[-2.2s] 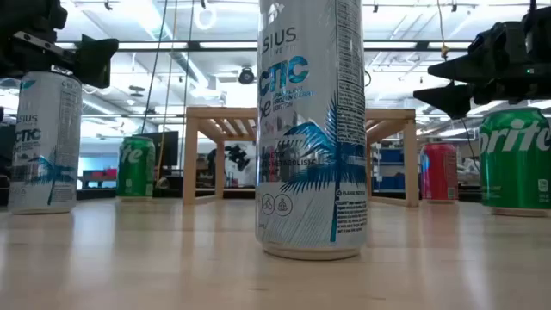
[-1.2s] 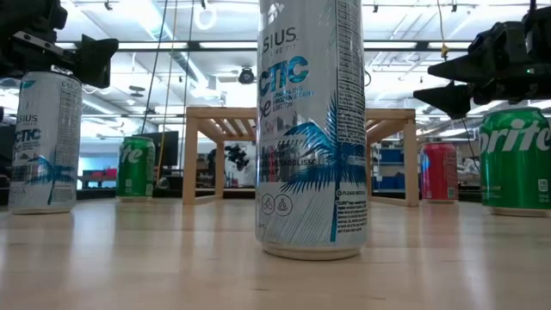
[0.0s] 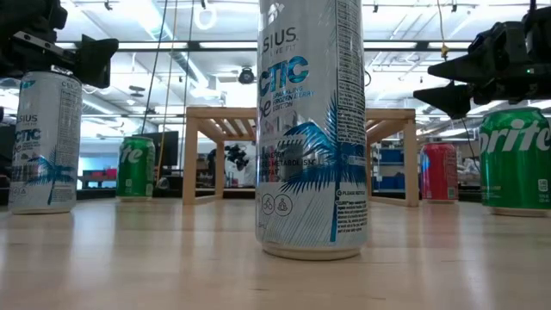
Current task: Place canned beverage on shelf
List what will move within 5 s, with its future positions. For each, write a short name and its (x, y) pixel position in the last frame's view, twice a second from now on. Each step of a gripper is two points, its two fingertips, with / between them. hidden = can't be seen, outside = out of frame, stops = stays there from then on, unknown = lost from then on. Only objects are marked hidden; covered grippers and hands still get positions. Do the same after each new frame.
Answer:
robot's left gripper: (116, 47)/(42, 11) (116, 47)/(42, 10) (116, 47)/(42, 10) (116, 34)/outside (124, 40)/(62, 3) (126, 44)/(66, 1) (126, 43)/(66, 1) (126, 44)/(66, 1) (146, 66)/(121, 35) (147, 50)/(138, 25) (146, 53)/(143, 26)
robot's right gripper: (426, 70)/(414, 94) (426, 70)/(414, 94) (426, 70)/(414, 94) (418, 67)/(414, 90) (427, 29)/(417, 63) (427, 26)/(423, 57) (426, 30)/(425, 59) (423, 17)/(425, 41) (409, 35)/(416, 53) (420, 91)/(446, 96) (422, 110)/(454, 115)

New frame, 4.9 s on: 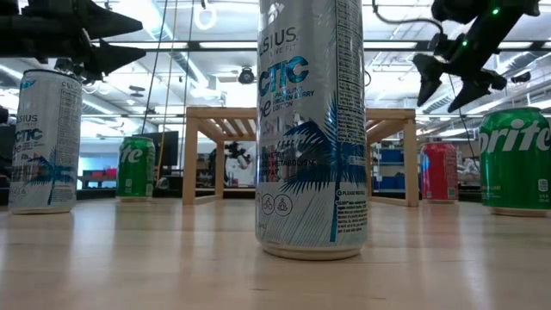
red soda can: (439, 173) (439, 173) (439, 173) (439, 173) (440, 172) (438, 163) (424, 126) (401, 87) (377, 80) (361, 84) (356, 87)
robot's left gripper: (146, 52)/(143, 26) (146, 53)/(144, 27) (147, 55)/(144, 30) (147, 55)/(144, 30) (147, 55)/(144, 30) (147, 55)/(144, 30) (147, 56)/(144, 30) (147, 56)/(144, 30) (147, 58)/(144, 32) (147, 63)/(145, 36) (147, 63)/(145, 36)
robot's right gripper: (421, 105)/(452, 110) (424, 126)/(459, 126) (421, 144)/(456, 142) (423, 156)/(456, 152) (432, 157)/(458, 153) (431, 149)/(456, 147) (414, 103)/(434, 104) (402, 66)/(419, 69) (372, 55)/(381, 61) (360, 74)/(362, 77) (355, 82)/(358, 85)

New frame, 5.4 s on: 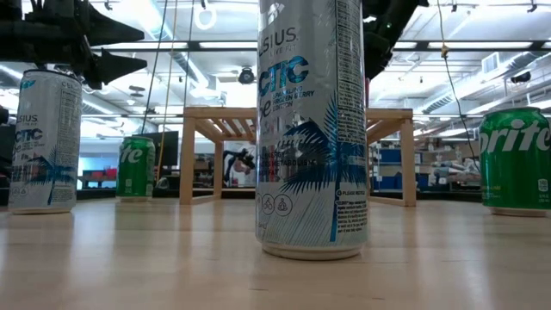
robot's right gripper: (356, 82)/(359, 86) (353, 80)/(358, 83) (356, 73)/(365, 76) (347, 65)/(370, 71) (345, 71)/(372, 74) (343, 82)/(371, 83) (344, 86)/(367, 87) (340, 85)/(358, 87) (340, 78)/(352, 81) (344, 76)/(351, 83) (348, 83)/(353, 89)

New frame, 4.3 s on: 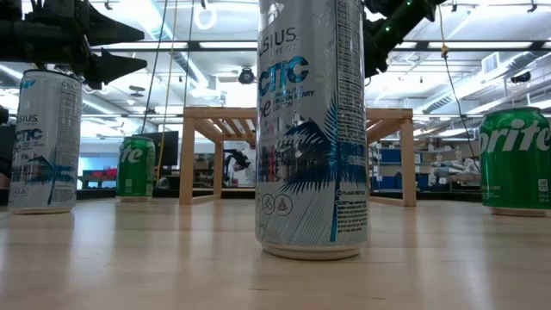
robot's right gripper: (340, 75)/(348, 82) (346, 80)/(351, 87) (350, 84)/(355, 90) (352, 87)/(357, 94) (356, 75)/(361, 83) (376, 42)/(383, 59) (416, 17)/(418, 47) outside/(449, 38) (494, 29)/(489, 62) (514, 63)/(507, 86) (521, 98)/(511, 113)

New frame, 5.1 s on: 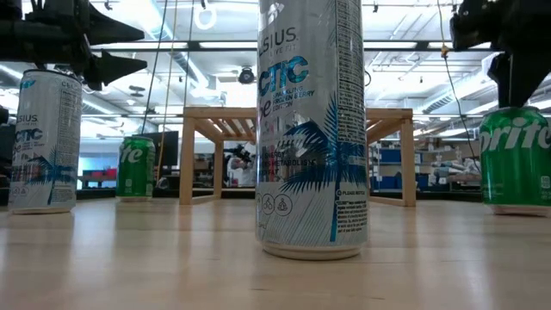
green Sprite can: (518, 161) (520, 161) (520, 161) (520, 161) (519, 161) (518, 161) (498, 112) (432, 77) (380, 50) hidden hidden
robot's left gripper: (147, 63)/(145, 36) (147, 65)/(145, 37) (148, 66)/(145, 38) (148, 70)/(145, 43) (148, 70)/(145, 43) (148, 71)/(145, 43) (148, 71)/(145, 41) (148, 73)/(144, 43) (147, 82)/(144, 53) (147, 86)/(141, 57) (147, 86)/(141, 57)
robot's right gripper: (521, 105)/(512, 117) (527, 88)/(517, 107) (524, 101)/(516, 112) (531, 123)/(522, 133) (531, 134)/(522, 143) (532, 133)/(529, 143) (503, 74)/(502, 99) (437, 25)/(440, 54) (369, 22)/(376, 42) (335, 46)/(344, 58) (321, 63)/(328, 73)

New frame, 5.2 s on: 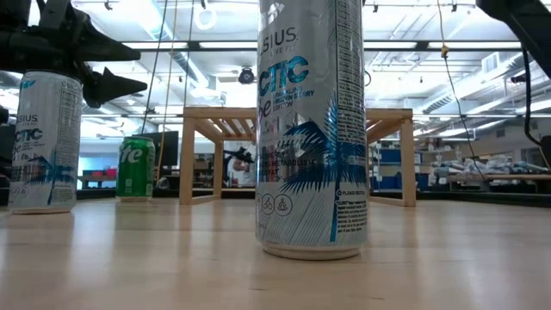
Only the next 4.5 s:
robot's right gripper: (319, 65)/(326, 74) (319, 65)/(326, 74) (320, 75)/(327, 83) (315, 78)/(323, 86) (310, 77)/(318, 85) (310, 77)/(318, 84) (309, 70)/(317, 76) (308, 42)/(315, 53) (309, 42)/(313, 49) (305, 69)/(305, 69)

